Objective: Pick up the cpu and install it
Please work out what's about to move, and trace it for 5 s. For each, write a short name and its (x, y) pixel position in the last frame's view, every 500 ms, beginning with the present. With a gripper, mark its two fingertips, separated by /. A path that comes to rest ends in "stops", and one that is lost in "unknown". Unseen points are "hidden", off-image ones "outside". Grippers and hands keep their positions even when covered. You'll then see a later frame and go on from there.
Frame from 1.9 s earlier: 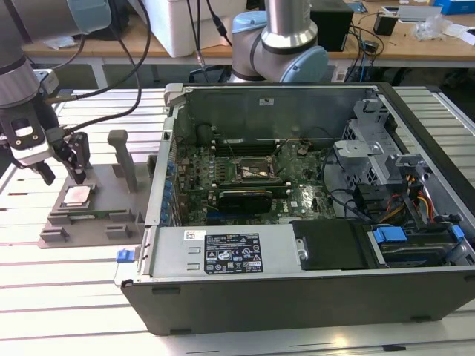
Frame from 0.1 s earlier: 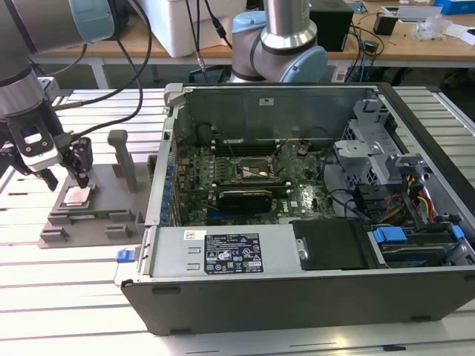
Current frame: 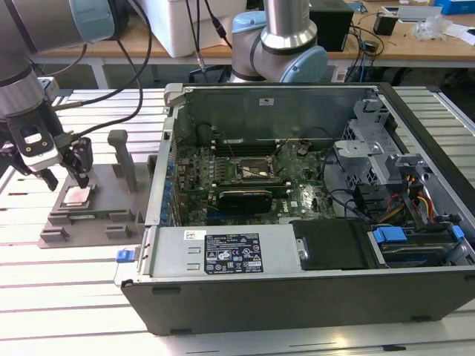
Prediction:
gripper: (83, 185)/(55, 186) (83, 186)/(55, 187) (84, 188)/(57, 189) (86, 191)/(59, 192) (88, 194)/(61, 195) (90, 195)/(63, 197) stops

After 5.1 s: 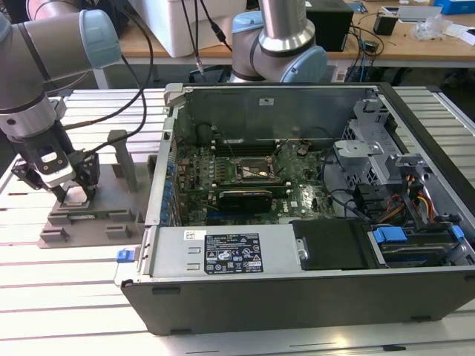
silver square CPU: (76, 195) (76, 195) (76, 195) (76, 195) (76, 195) (76, 195) (76, 194) (75, 192) (74, 191) (73, 189) (71, 186)
gripper: (90, 196)/(63, 199) (90, 196)/(63, 199) (89, 197)/(65, 199) (89, 197)/(65, 199) (89, 197)/(65, 199) (89, 197)/(65, 199) (89, 197)/(65, 199) (89, 197)/(65, 199) (88, 195)/(64, 198) (86, 191)/(62, 194) (85, 188)/(60, 190)

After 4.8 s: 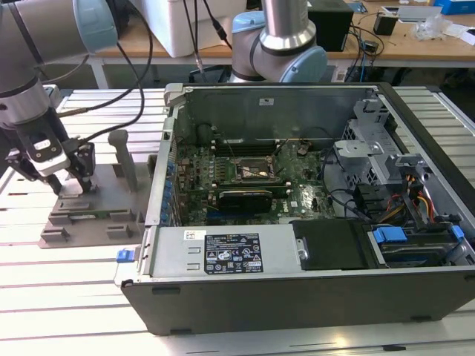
silver square CPU: (72, 188) (70, 184) (67, 181) (65, 178) (63, 174) (61, 170) (58, 166) (56, 161) (53, 157) (50, 152) (47, 148)
gripper: (85, 189)/(61, 191) (83, 186)/(59, 188) (82, 182)/(57, 185) (80, 179)/(55, 181) (78, 176)/(52, 178) (76, 172)/(50, 174) (74, 167)/(47, 169) (72, 163)/(45, 166) (70, 159)/(42, 161) (67, 154)/(39, 156) (65, 149)/(37, 151)

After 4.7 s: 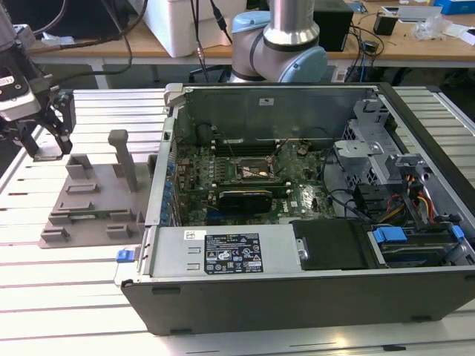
silver square CPU: (49, 151) (46, 145) (43, 140) (40, 135) (36, 130) (33, 124) (30, 119) (26, 113) (23, 108) (20, 101) (17, 95)
gripper: (66, 152)/(38, 154) (64, 147)/(36, 150) (61, 142)/(32, 145) (58, 136)/(29, 139) (56, 131)/(26, 134) (54, 127)/(23, 129) (51, 121)/(20, 123) (48, 115)/(16, 117) (45, 109)/(13, 112) (42, 104)/(9, 106) (39, 98)/(6, 100)

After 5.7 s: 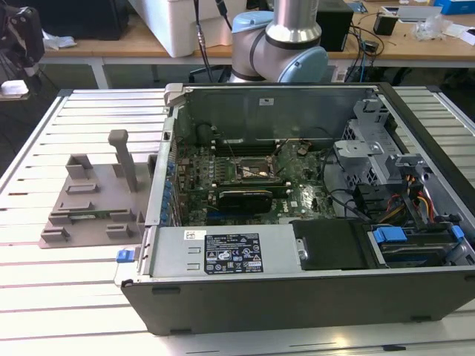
silver square CPU: (13, 89) (9, 83) (6, 76) (3, 70) (1, 65) (7, 65) (14, 66) (22, 66) (29, 67) (37, 68) (45, 69)
gripper: (36, 91)/(2, 94) (33, 86)/outside (30, 79)/outside (27, 73)/outside (24, 68)/outside (21, 62)/outside (26, 62)/outside (40, 66)/(4, 68) (52, 69)/(17, 71) (59, 71)/(24, 72) (66, 72)/(32, 74)

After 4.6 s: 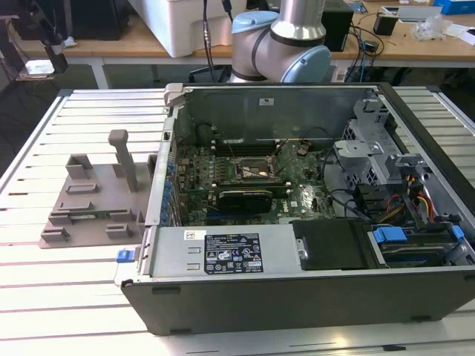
silver square CPU: (39, 68) (46, 69) (53, 71) (61, 73) (66, 74) (71, 76) (76, 77) (81, 79) (86, 80) (91, 82) (95, 84)
gripper: (60, 71)/(25, 73) (68, 72)/(33, 74) (75, 73)/(41, 75) (83, 75)/(49, 77) (87, 76)/(53, 78) (93, 78)/(59, 79) (97, 79)/(63, 81) (101, 81)/(68, 82) (106, 82)/(73, 84) (110, 84)/(77, 86) (116, 86)/(83, 88)

